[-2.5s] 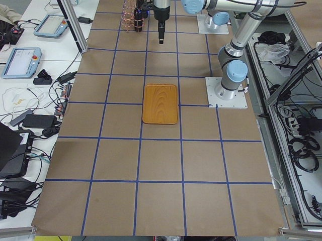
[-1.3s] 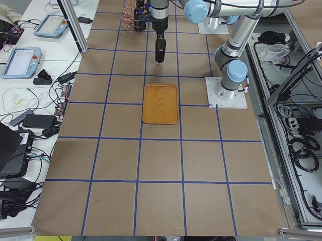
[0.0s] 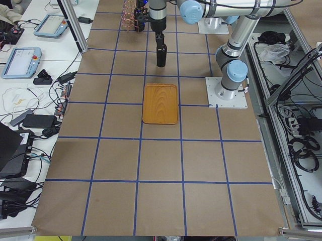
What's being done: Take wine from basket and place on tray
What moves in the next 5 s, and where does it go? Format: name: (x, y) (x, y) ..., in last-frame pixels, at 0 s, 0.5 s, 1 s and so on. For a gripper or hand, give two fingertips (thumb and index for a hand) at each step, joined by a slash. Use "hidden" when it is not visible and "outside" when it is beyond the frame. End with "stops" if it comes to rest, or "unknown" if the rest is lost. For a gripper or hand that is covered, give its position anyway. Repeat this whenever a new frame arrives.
dark wine bottle: (162, 53) (162, 53) (162, 53) (162, 53) (162, 53) (162, 53) (162, 53) (159, 54) (155, 55) (156, 69) (158, 84)
black robot gripper: (160, 45)/(160, 42) (161, 38)/(161, 36) (162, 35)/(162, 33) (162, 36)/(162, 34) (161, 38)/(162, 36) (160, 40)/(162, 38) (160, 39)/(162, 38) (158, 39)/(159, 38) (154, 40)/(156, 38) (155, 54)/(156, 52) (156, 70)/(158, 68)
human hand: outside outside outside outside outside outside outside outside (8, 13)/(5, 9) (21, 12)/(21, 9) (37, 11)/(41, 8)

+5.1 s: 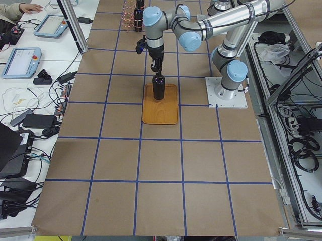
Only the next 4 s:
dark wine bottle: (158, 86) (160, 90) (161, 93) stops
black robot gripper: (156, 72)/(158, 70) (157, 77)/(159, 75) (157, 80)/(159, 78) (157, 80)/(159, 78) (158, 69)/(159, 67) (161, 52)/(161, 50) (162, 37)/(162, 34) stops

